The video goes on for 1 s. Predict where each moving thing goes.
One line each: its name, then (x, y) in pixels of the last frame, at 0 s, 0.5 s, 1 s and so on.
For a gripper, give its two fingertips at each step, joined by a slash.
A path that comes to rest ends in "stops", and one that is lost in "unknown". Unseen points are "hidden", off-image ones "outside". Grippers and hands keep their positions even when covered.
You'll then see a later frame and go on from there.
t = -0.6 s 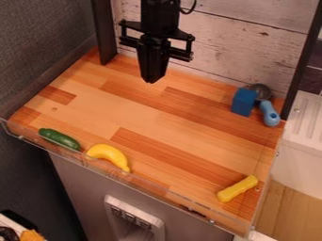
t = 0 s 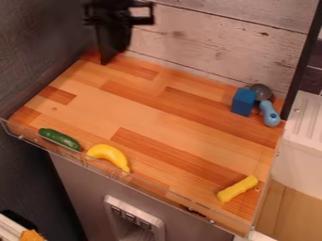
black robot gripper: (116, 50)/(121, 51) (88, 39)/(96, 39) (73, 32)/(87, 30)

